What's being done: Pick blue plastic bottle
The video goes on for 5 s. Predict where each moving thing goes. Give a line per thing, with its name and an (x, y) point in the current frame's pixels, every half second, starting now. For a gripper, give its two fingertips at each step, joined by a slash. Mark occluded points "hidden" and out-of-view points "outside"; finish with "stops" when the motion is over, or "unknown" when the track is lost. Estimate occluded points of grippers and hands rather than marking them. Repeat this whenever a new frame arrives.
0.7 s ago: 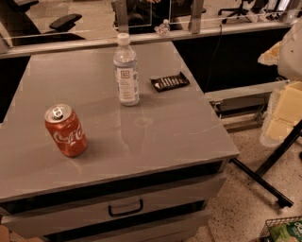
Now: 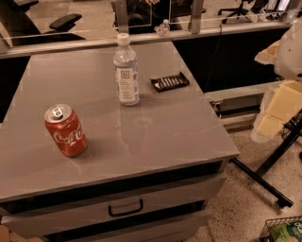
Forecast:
clear plastic bottle with white cap and blue-white label: (126, 72) (126, 72) (126, 72) (126, 72) (126, 72) (126, 72) (126, 72) (126, 72) (124, 72) (124, 66) (134, 52)
robot gripper: (257, 138)/(257, 58) (229, 127)/(239, 56) (202, 116)/(222, 53) (188, 112)/(212, 53) (173, 107)/(201, 53) (157, 102)/(186, 53) (135, 96)/(162, 53) (113, 90)/(137, 53) (104, 81)/(123, 54) (106, 68)/(122, 51) (117, 53)/(134, 38)

